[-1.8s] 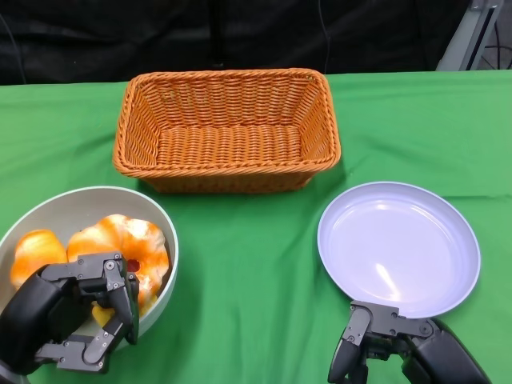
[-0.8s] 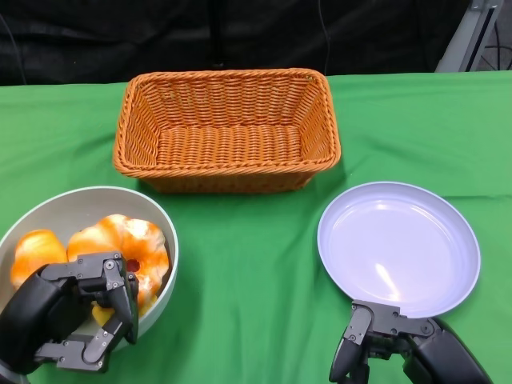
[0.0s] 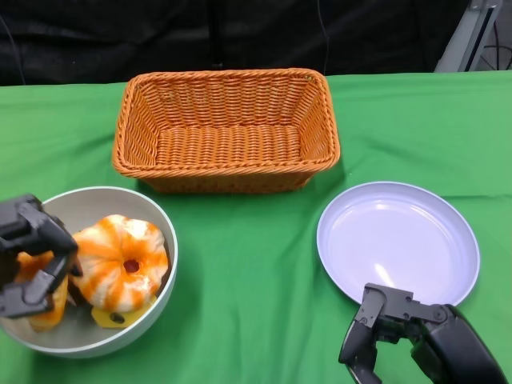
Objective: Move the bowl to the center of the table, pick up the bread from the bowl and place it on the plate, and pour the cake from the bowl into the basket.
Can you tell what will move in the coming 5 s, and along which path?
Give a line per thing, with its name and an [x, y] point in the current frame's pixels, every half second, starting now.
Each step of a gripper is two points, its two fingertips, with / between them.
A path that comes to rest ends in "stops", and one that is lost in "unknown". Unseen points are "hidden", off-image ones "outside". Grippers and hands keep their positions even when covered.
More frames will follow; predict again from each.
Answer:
gray bowl: [85, 272] [85, 272] [85, 272] [85, 272] [85, 272] [114, 277] [144, 282] [174, 286] [218, 292] [239, 293] [236, 291]
ring-shaped striped bread: [118, 263] [118, 263] [118, 263] [118, 263] [118, 263] [146, 266] [174, 269] [202, 272] [243, 281] [266, 285] [267, 285]
curled croissant bread: [39, 279] [39, 279] [39, 279] [39, 279] [39, 279] [71, 286] [104, 294] [136, 301] [178, 304] [199, 298] [195, 291]
yellow cake slice: [123, 309] [123, 309] [123, 309] [123, 309] [123, 309] [152, 313] [181, 316] [210, 320] [246, 327] [264, 332] [263, 333]
magenta cake slice: hidden hidden hidden hidden hidden hidden hidden [169, 277] [210, 279] [234, 278] hidden
chocolate cake slice: [66, 291] [66, 291] [66, 291] [66, 291] [66, 291] hidden hidden hidden hidden hidden [210, 306]
left gripper: [70, 254]/[79, 272] [58, 233]/[69, 213] [36, 210]/[37, 201] [11, 186]/[0, 200] [26, 202]/[16, 194] [41, 202]/[38, 223] [55, 202]/[60, 253] [69, 202]/[82, 283] [110, 200]/[127, 281] [143, 197]/[153, 268] [129, 185]/[130, 200]
right gripper: [349, 358]/[340, 361] [352, 355]/[344, 358] [350, 354]/[342, 357] [347, 353]/[339, 356] [345, 352]/[337, 355] [346, 346]/[338, 348] [347, 339]/[338, 341] [349, 333]/[339, 334] [348, 333]/[338, 334] stops

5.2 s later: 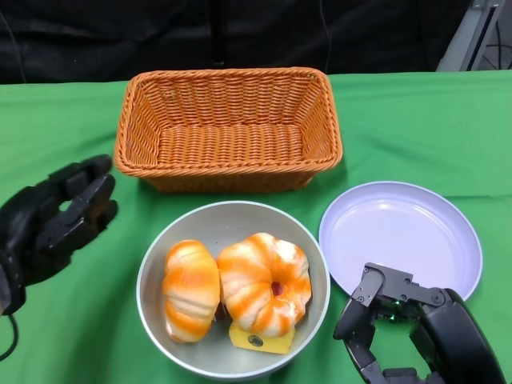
gray bowl: [233, 290] [233, 290] [233, 290] [233, 290] [233, 290] [233, 290] [244, 280] [244, 277] [243, 290] stops
ring-shaped striped bread: [264, 284] [264, 284] [264, 284] [264, 284] [264, 284] [264, 284] [272, 270] [267, 258] [260, 268] [258, 266] [250, 236]
curled croissant bread: [190, 290] [190, 290] [190, 290] [190, 290] [190, 290] [190, 290] [207, 280] [207, 277] [204, 302] [203, 306] [206, 306]
yellow cake slice: [262, 332] [262, 332] [262, 332] [262, 332] [262, 332] [262, 332] [271, 319] [277, 311] [277, 325] stops
chocolate cake slice: [210, 306] [210, 306] [210, 306] [210, 306] [210, 306] [210, 306] [226, 300] [230, 296] [226, 306] stops
left gripper: [112, 178]/[110, 161] [93, 214]/[84, 168] [87, 230]/[100, 207] [80, 230]/[101, 221] [78, 228]/[97, 218] [77, 230]/[94, 220] [66, 226]/[86, 217] [66, 226]/[86, 218] [66, 226]/[85, 218] [67, 227]/[86, 219] [69, 229]/[88, 221]
right gripper: [346, 335]/[334, 337] [355, 336]/[346, 335] [359, 335]/[341, 308] [341, 324]/[317, 228] [298, 310]/[270, 205] [272, 307]/[234, 227] [276, 308]/[238, 229] [261, 304]/[223, 222] [250, 307]/[219, 248] [250, 302]/[222, 249] [247, 272]/[219, 211]

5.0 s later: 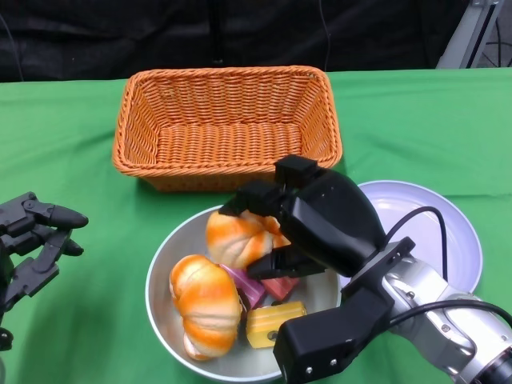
ring-shaped striped bread: [250, 236] [255, 209] [282, 105] [294, 84] [271, 82] [270, 98] [282, 136] [294, 174] [311, 208] [352, 231] [393, 232]
right gripper: [247, 272]/[219, 211] [252, 246]/[224, 179] [275, 145]/[254, 74] [282, 115]/[266, 53] [262, 111]/[245, 50] [268, 120]/[247, 68] [280, 163]/[259, 104] [291, 205]/[271, 141] [308, 243]/[289, 174] [346, 265]/[333, 196] [385, 259]/[374, 201]

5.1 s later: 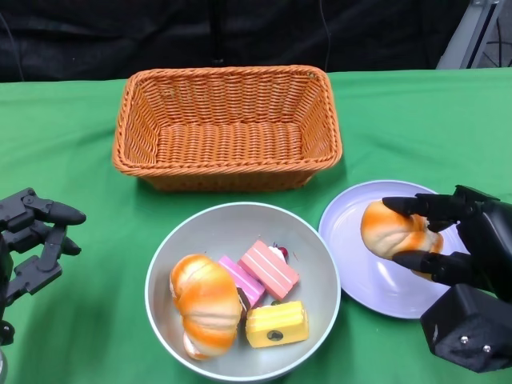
ring-shaped striped bread: [402, 231] [393, 241] [396, 258] [402, 266] [403, 266] stops
left gripper: [62, 225]/[86, 218] [62, 225]/[85, 219] [61, 225]/[84, 218] [60, 225]/[83, 219] [60, 225]/[81, 220] [59, 227]/[81, 221] [60, 230]/[82, 225] [62, 232]/[81, 227] [63, 233]/[81, 228] [66, 235]/[83, 230] [69, 236]/[84, 231]
right gripper: [393, 257]/[382, 201] [387, 265]/[371, 211] [380, 282]/[366, 218] [374, 288]/[365, 211] [360, 287]/[344, 187] [322, 299]/[293, 189] [274, 320]/[229, 215] [241, 329]/[193, 245] [231, 340]/[179, 255] [229, 349]/[171, 260] [222, 348]/[168, 249]

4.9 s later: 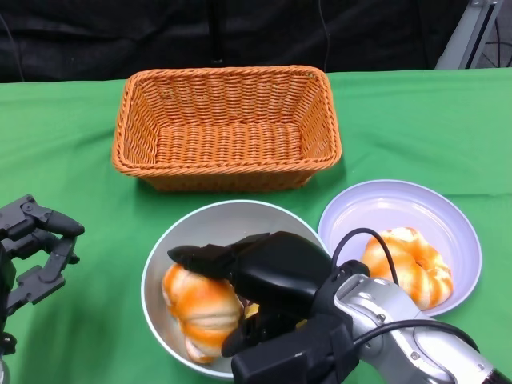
curled croissant bread: [202, 310] [202, 307] [208, 313] [205, 309] [201, 297] [204, 253] [209, 220] [254, 232] [322, 203] [374, 200] [398, 216]
yellow cake slice: [275, 322] [278, 322] [277, 320] hidden [262, 330] stops
magenta cake slice: hidden [242, 282] [244, 284] [241, 285] [236, 283] [232, 284] [227, 284] stops
salmon pink cake slice: hidden hidden [262, 266] hidden hidden hidden [270, 280] stops
chocolate cake slice: [224, 309] [224, 306] hidden hidden hidden hidden [201, 291] stops
left gripper: [70, 236]/[84, 230] [66, 238]/[85, 234] [61, 237]/[83, 232] [60, 236]/[83, 231] [62, 235]/[85, 230] [64, 235]/[87, 230] [66, 235]/[90, 230] [64, 226]/[86, 221] [55, 220]/[76, 214] [50, 220]/[71, 214] [48, 222]/[68, 216]
right gripper: [222, 350]/[168, 253] [219, 339]/[167, 235] [231, 346]/[176, 256] [220, 339]/[176, 257] [212, 319]/[173, 249] [216, 279]/[181, 209] [223, 250]/[190, 179] [272, 262]/[239, 189] [334, 236]/[318, 158] [381, 229]/[374, 157] [406, 239]/[402, 176]

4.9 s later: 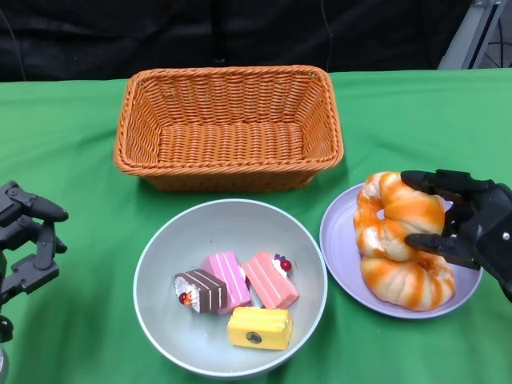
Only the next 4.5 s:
left gripper: [48, 222]/[68, 216] [47, 223]/[69, 218] [48, 224]/[72, 220] [51, 226]/[73, 222] [59, 228]/[81, 224] [78, 250]/[103, 228] [107, 309]/[144, 230] [114, 340]/[172, 250] [132, 355]/[196, 283] [140, 360]/[201, 311]
right gripper: [405, 239]/[401, 176] [414, 240]/[409, 175] [409, 252]/[410, 171] [404, 252]/[395, 162] [368, 273]/[349, 160] [368, 246]/[349, 190] [394, 230]/[387, 208] [406, 219]/[403, 210] [411, 214]/[406, 206] [422, 209]/[413, 200]

